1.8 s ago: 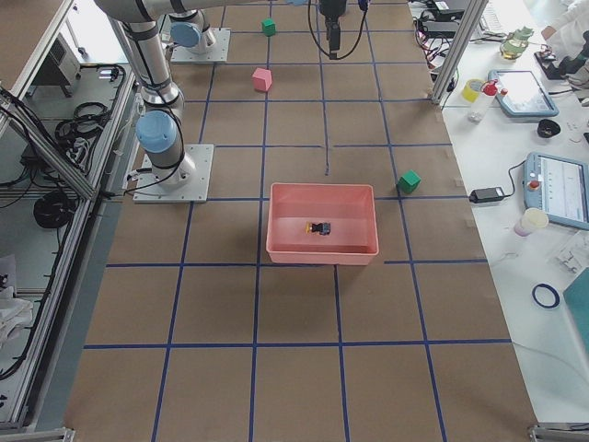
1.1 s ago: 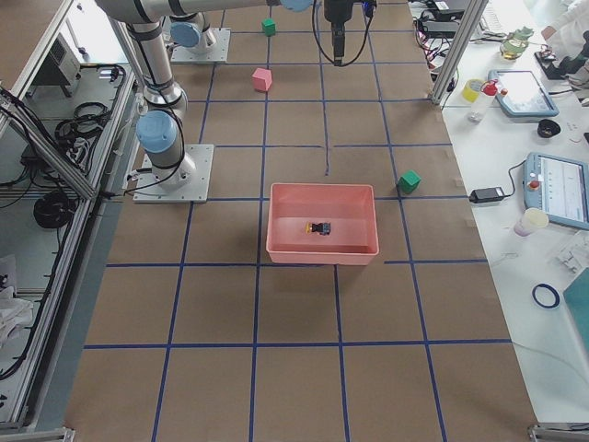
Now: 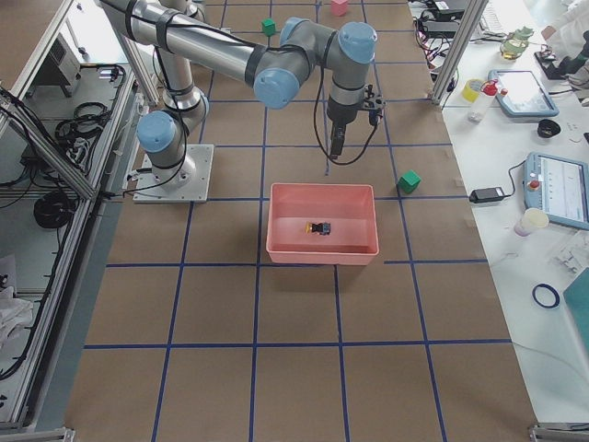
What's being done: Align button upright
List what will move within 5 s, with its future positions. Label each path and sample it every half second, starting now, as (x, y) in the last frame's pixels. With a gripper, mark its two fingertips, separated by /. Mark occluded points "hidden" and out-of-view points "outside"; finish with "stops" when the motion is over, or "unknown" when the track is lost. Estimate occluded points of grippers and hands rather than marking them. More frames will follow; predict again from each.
robot's right gripper: (335, 133)/(333, 156) (340, 167)/(338, 191) (340, 184)/(338, 208) (335, 192)/(335, 215) (333, 197)/(333, 220) (334, 201)/(334, 224) (335, 207)/(335, 230) (335, 210)/(335, 233) (336, 211)/(336, 234) (332, 211)/(332, 234) (329, 211)/(329, 234)

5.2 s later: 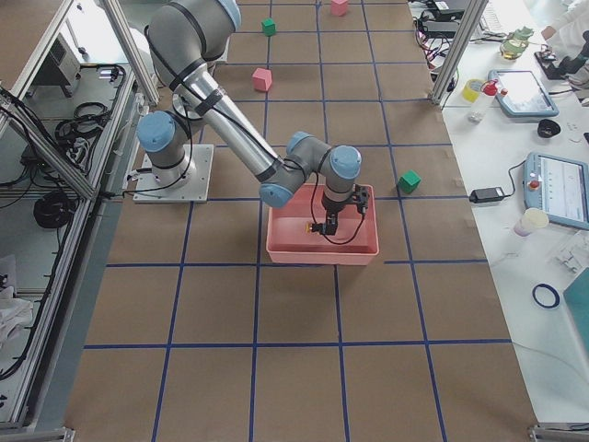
black push button with yellow cap: (318, 228) (318, 228) (317, 225) (318, 223) (324, 210) (336, 183) (349, 156) (347, 119) (338, 97) (329, 87) (326, 87)
robot's right gripper: (328, 211)/(328, 233) (323, 210)/(323, 232) (321, 213)/(320, 231) (322, 218)/(322, 228) (326, 216)/(326, 226) (339, 201)/(339, 212) (357, 157)/(359, 167) (356, 112)/(356, 120) (342, 86)/(341, 93) (332, 80)/(331, 86) (330, 83)/(330, 90)

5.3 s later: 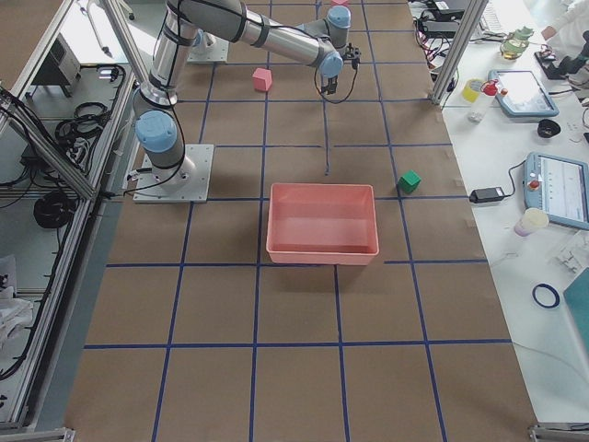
robot's left gripper: outside outside outside outside outside outside outside outside outside/(323, 11) (319, 25)/(322, 37) (315, 51)/(319, 63)
robot's right gripper: (330, 86)/(330, 92) (327, 89)/(327, 96) (326, 90)/(327, 97) (326, 90)/(326, 97) (325, 91)/(325, 98) (326, 81)/(328, 97) (333, 74)/(335, 91) (331, 74)/(334, 93) (326, 69)/(329, 87) stops

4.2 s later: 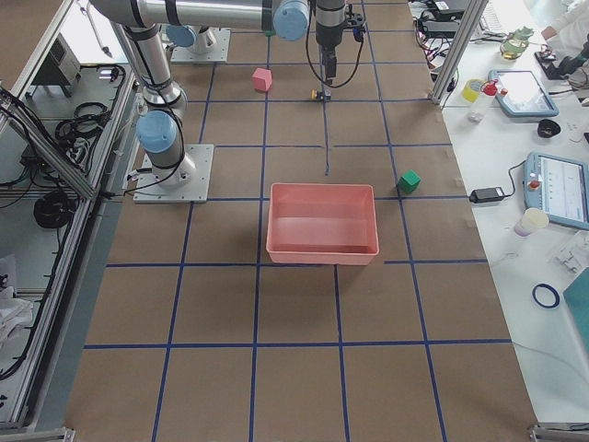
black push button with yellow cap: (321, 95) (321, 95) (321, 95) (321, 95) (321, 95) (321, 94) (320, 93) (331, 79) (341, 64) (342, 59) (343, 57)
robot's left gripper: (320, 11)/(323, 24) (317, 38)/(321, 50) (316, 62)/(319, 75) (318, 74)/(319, 87) (318, 84)/(318, 97) (317, 89)/(317, 101) (318, 93)/(318, 98) (325, 84)/(325, 89) (333, 64)/(334, 69) (333, 52)/(336, 56) (334, 59)/(340, 61)

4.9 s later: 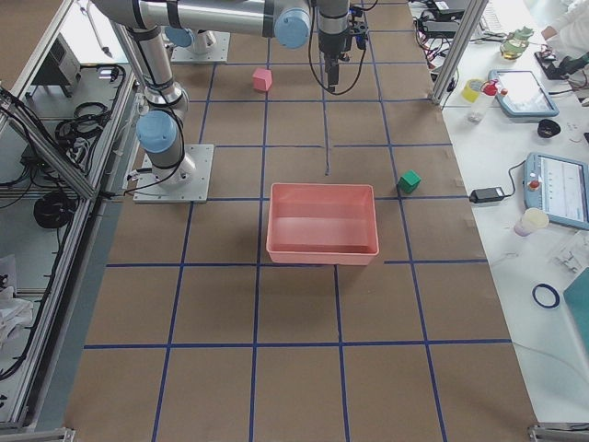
black push button with yellow cap: (343, 55) (338, 71) (332, 87) (329, 94) stops
robot's left gripper: (334, 58)/(340, 60) (334, 70)/(342, 70) (326, 85)/(334, 86) (324, 90)/(332, 91) (324, 91)/(333, 92) (328, 77)/(348, 78) (331, 38)/(352, 38) outside outside outside outside

